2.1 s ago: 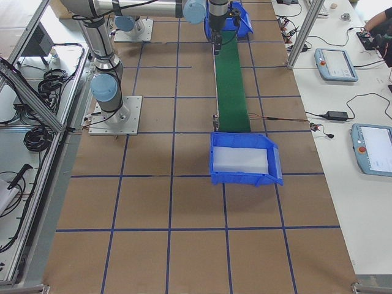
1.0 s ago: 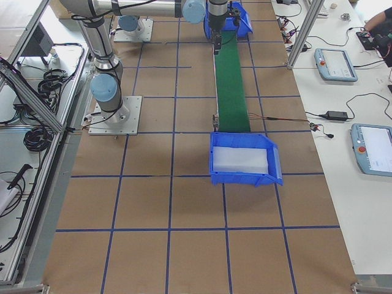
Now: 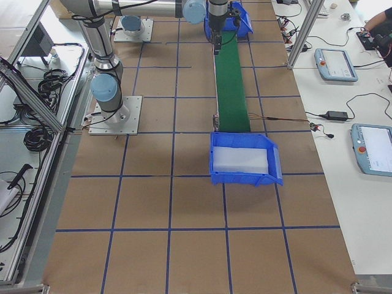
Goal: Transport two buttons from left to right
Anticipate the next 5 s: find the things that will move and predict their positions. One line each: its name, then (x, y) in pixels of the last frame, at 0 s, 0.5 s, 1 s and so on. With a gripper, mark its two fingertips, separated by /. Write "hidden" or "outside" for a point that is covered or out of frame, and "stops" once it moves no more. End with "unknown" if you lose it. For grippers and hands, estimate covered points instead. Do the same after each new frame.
right gripper: outside outside outside outside outside (232, 36)/(227, 36) (232, 37)/(225, 37) (232, 35)/(225, 35) (236, 24)/(226, 24) stops

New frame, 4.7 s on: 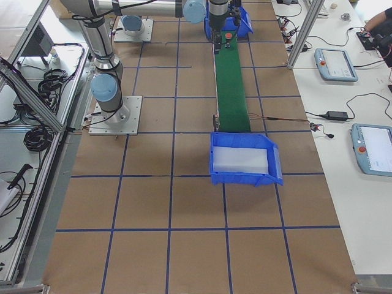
red push button: (228, 40) (228, 41) (228, 42) (229, 44) (229, 46) (229, 47) (229, 48) (229, 50) (230, 51) (230, 52) (230, 54)
right gripper: (235, 23)/(225, 23) (235, 23)/(226, 23) (235, 24)/(226, 24) (235, 23)/(226, 23) (235, 22)/(227, 22) (234, 29)/(227, 29) (233, 34)/(227, 34) (235, 28)/(227, 28) (236, 21)/(227, 21) outside outside

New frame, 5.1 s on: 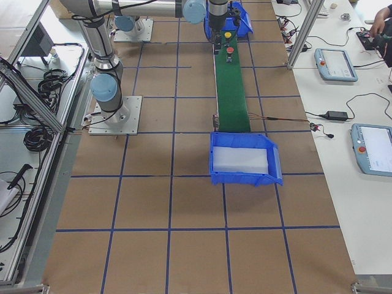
red push button: (230, 55) (230, 56) (230, 57) (230, 59) (231, 60) (231, 62) (231, 64) hidden hidden hidden hidden
yellow push button: (227, 39) (228, 41) (228, 42) (228, 43) (228, 45) (228, 46) (228, 48) (229, 49) (229, 50) hidden hidden
left gripper: (216, 54)/(217, 50) (216, 54)/(217, 50) (216, 54)/(217, 50) (216, 54)/(217, 49) (216, 53)/(216, 49) (217, 53)/(216, 49) (221, 55)/(216, 50) (231, 70)/(219, 64) (243, 88)/(223, 82) (243, 94)/(224, 90) (244, 99)/(225, 97)

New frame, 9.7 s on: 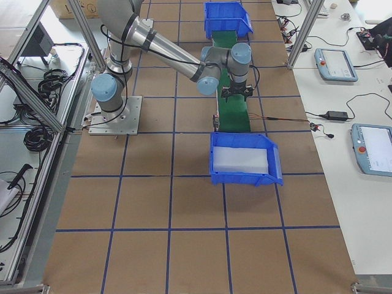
red push button: hidden hidden hidden (234, 93) (234, 95) (235, 97) (235, 99) (235, 100) (240, 106) (249, 114) (257, 123)
left gripper: (245, 102)/(226, 102) (244, 101)/(226, 101) (244, 101)/(225, 101) (243, 101)/(225, 101) (243, 101)/(225, 101) (243, 101)/(225, 101) (242, 101)/(226, 101) (242, 102)/(227, 102) (246, 107)/(233, 107) (254, 116)/(243, 116) (262, 126)/(252, 126)

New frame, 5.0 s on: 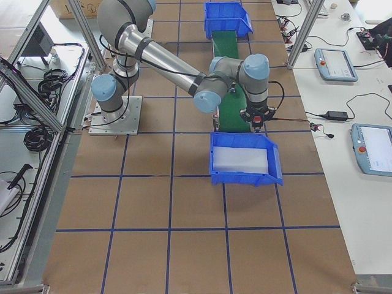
red push button: (257, 123) (253, 140) (248, 157) (246, 167) stops
yellow push button: (233, 85) (233, 87) (233, 88) (234, 90) (234, 92) (235, 94) (235, 96) hidden hidden hidden (235, 104)
left gripper: (262, 125)/(252, 125) (258, 142)/(247, 142) (254, 160)/(243, 160) (254, 160)/(241, 160) (258, 138)/(241, 139) (261, 118)/(241, 120) (252, 113)/(232, 115) (248, 110)/(229, 112) (247, 110)/(228, 111) stops

